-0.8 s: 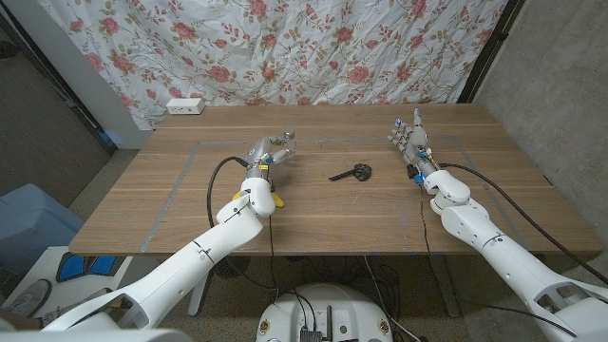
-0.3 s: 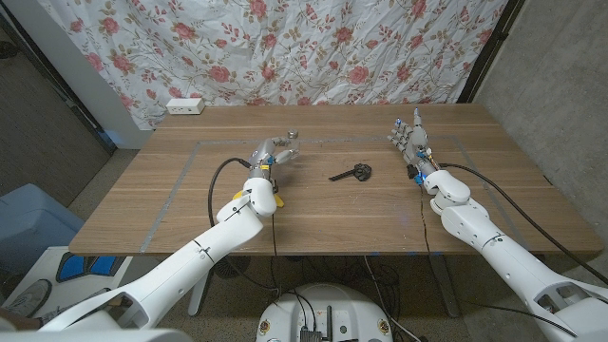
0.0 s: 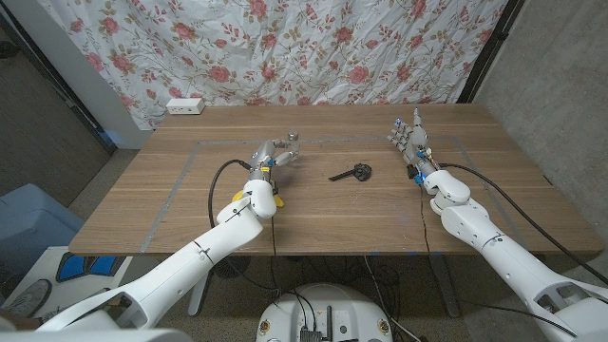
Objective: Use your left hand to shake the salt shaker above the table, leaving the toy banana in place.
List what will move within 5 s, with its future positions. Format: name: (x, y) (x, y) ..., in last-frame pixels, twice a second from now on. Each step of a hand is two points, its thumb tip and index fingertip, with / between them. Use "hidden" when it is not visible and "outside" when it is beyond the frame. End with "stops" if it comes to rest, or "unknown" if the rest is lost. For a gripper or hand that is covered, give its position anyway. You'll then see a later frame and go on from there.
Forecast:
clear salt shaker: (294, 146) (294, 154) (293, 157) (292, 162) (292, 165) stops
left robot hand: (297, 152)/(295, 143) (294, 159)/(292, 150) (294, 163)/(292, 153) (293, 167)/(289, 157) (293, 169)/(287, 159) (293, 169)/(288, 159) (294, 169)/(288, 158) (295, 167)/(288, 157) (296, 166)/(287, 153) (296, 162)/(285, 147) (296, 155)/(281, 141)

